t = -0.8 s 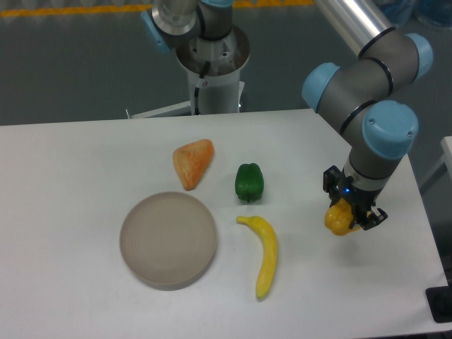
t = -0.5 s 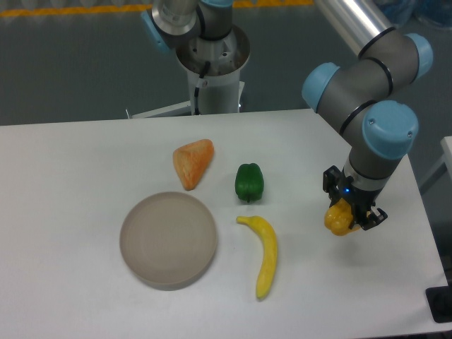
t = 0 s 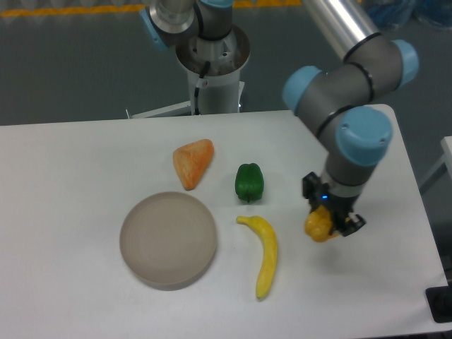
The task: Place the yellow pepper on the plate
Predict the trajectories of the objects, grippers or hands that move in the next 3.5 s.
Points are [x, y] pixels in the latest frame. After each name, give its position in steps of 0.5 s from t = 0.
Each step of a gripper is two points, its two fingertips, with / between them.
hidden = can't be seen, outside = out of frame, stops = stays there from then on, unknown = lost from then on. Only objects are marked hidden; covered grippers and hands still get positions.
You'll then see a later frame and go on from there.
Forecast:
yellow bell pepper: [323, 224] [254, 224] [184, 224] [170, 239] stops
black robot gripper: [312, 213]/[333, 232] [244, 214]/[262, 234] [177, 215]/[191, 237] [176, 225]/[192, 246] [229, 208]/[253, 236] [283, 192]/[315, 224] [312, 184]/[344, 216] [319, 185]/[349, 217]

